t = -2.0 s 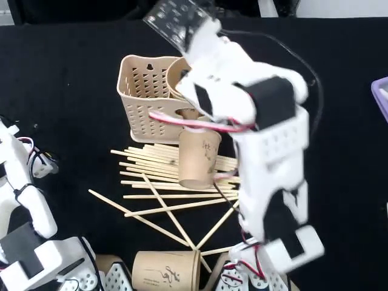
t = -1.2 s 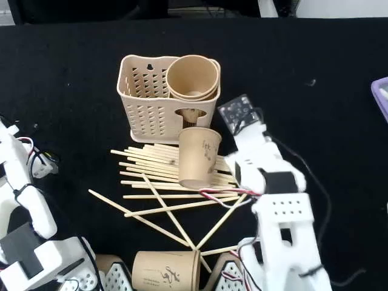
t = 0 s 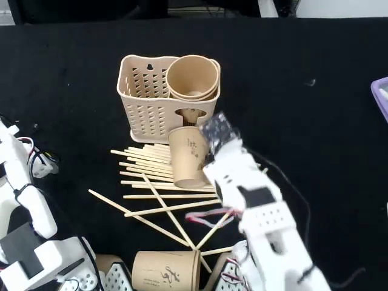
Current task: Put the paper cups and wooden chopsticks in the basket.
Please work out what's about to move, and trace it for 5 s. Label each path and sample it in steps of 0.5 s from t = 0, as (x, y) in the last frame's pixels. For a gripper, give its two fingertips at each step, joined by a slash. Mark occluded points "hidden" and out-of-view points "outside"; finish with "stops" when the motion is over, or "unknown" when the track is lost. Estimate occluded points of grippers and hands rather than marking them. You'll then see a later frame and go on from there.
brown paper cup: (189, 157) (184, 156) (190, 156) (192, 156) (192, 156) (192, 156) (194, 155) (207, 148) (229, 143) (238, 138) (238, 138)
stack of paper cups: (193, 85) (193, 85) (193, 85) (193, 85) (193, 85) (193, 85) (193, 84) (192, 78) stops
right gripper: (205, 167)/(217, 158) (187, 183)/(200, 164) (188, 180)/(205, 160) (188, 184)/(205, 162) (191, 184)/(211, 165) (199, 182)/(220, 163) (190, 184)/(206, 166) (224, 167)/(254, 150) (253, 152)/(291, 143) (254, 140)/(290, 133) (241, 142)/(273, 131)

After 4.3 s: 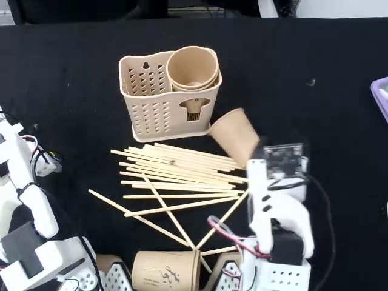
brown paper cup: (237, 138) (238, 138) (238, 138) (238, 138) (239, 137) (239, 136) (241, 134) (249, 132) (249, 133) (248, 132) (269, 130)
right gripper: (263, 139)/(301, 136) (241, 140)/(273, 130) (241, 144)/(273, 133) (243, 154)/(269, 142) (260, 159)/(281, 150) (255, 153)/(274, 145) (244, 145)/(259, 137) (277, 141)/(291, 136) (251, 125)/(268, 122) (235, 129)/(247, 125) (261, 131)/(269, 128)

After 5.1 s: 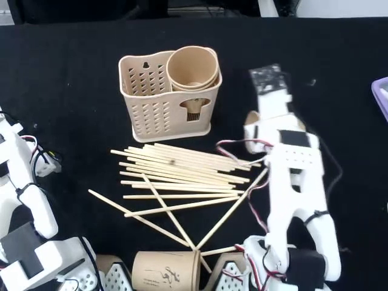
brown paper cup: (273, 130) (284, 140) (293, 140) (276, 119) (206, 62) (193, 62) (193, 60) (192, 72) stops
right gripper: (267, 131)/(273, 129) (293, 135)/(298, 133) (309, 141)/(315, 141) (298, 118)/(304, 118) (228, 52)/(235, 50) (213, 57)/(219, 55) (212, 55)/(219, 52) (211, 56)/(227, 51) (222, 165)/(236, 155) (205, 222)/(206, 205) (200, 229)/(200, 206)

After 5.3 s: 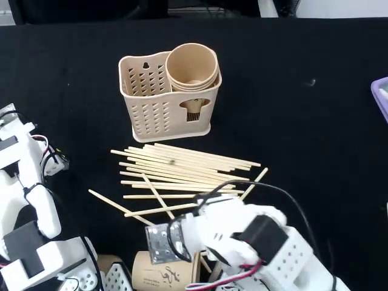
brown paper cup: (167, 272) (167, 272) (165, 273) (163, 273) (164, 250) (196, 186) (221, 115) (207, 80) (198, 69) (201, 68) (198, 66)
left gripper: (69, 162)/(66, 157) (69, 162)/(66, 157) (58, 163)/(56, 158) (48, 164)/(46, 160) (44, 165)/(42, 160) (46, 164)/(44, 159) (50, 163)/(47, 158) stops
right gripper: (198, 233)/(196, 206) (189, 259)/(184, 240) (185, 259)/(182, 245) (181, 258)/(179, 250) (180, 236)/(179, 230) (213, 180)/(216, 175) (242, 117)/(247, 112) (230, 78)/(236, 73) (222, 64)/(227, 59) (223, 61)/(229, 57) (218, 57)/(224, 53)

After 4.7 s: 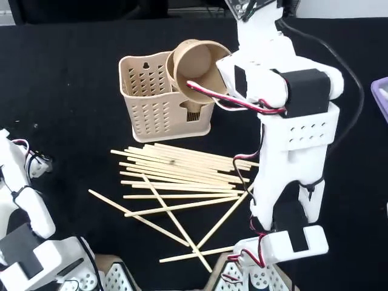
brown paper cup: (201, 71) (195, 63) (192, 64) (192, 67) stops
wooden chopstick: (139, 218) (139, 218) (139, 218) (139, 218) (139, 218) (139, 218) (139, 218) (136, 220) (136, 220) (151, 198) (155, 202)
wooden chopstick: (176, 222) (176, 222) (176, 222) (176, 222) (176, 222) (176, 222) (176, 222) (170, 228) (166, 228) (181, 197) (188, 192)
left gripper: (52, 163)/(50, 158) (52, 163)/(50, 158) (52, 163)/(50, 158) (52, 163)/(50, 158) (52, 163)/(50, 158) (51, 164)/(49, 159) (46, 166)/(43, 161) stops
right gripper: (223, 62)/(229, 57) (215, 54)/(221, 50) (208, 51)/(215, 38) (215, 63)/(226, 48) (218, 137)/(230, 124) (187, 225)/(187, 206) (177, 242)/(176, 216) (170, 244)/(169, 224) (169, 232)/(169, 223) (187, 203)/(187, 194) (193, 210)/(193, 194)

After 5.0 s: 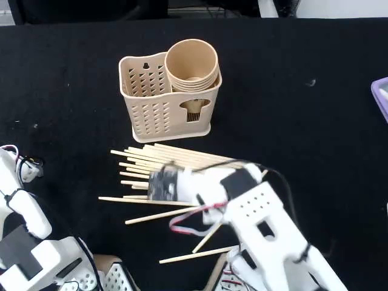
wooden chopstick: (232, 210) (231, 210) (230, 210) (229, 210) (227, 206) (226, 202) (170, 73) (153, 35) (147, 43) (145, 65) (143, 87)
wooden chopstick: (217, 251) (216, 247) (215, 243) (214, 239) (204, 221) (196, 188) (169, 81) (147, 24) (143, 35) (142, 61) (141, 86)
left gripper: (44, 167)/(41, 162) (43, 166)/(41, 161) (43, 166)/(40, 161) (42, 165)/(40, 161) (42, 165)/(40, 161) (42, 165)/(40, 161) (46, 164)/(43, 159) (47, 164)/(44, 159) (61, 167)/(58, 162) (78, 171)/(75, 165) (96, 175)/(92, 169)
right gripper: (193, 210)/(193, 194) (193, 223)/(192, 207) (194, 236)/(191, 220) (194, 249)/(190, 233) (188, 227)/(187, 216) (186, 190)/(187, 183) (166, 87)/(174, 83) (142, 27)/(154, 22) (178, 52)/(191, 46) (228, 95)/(242, 89) (279, 138)/(292, 132)

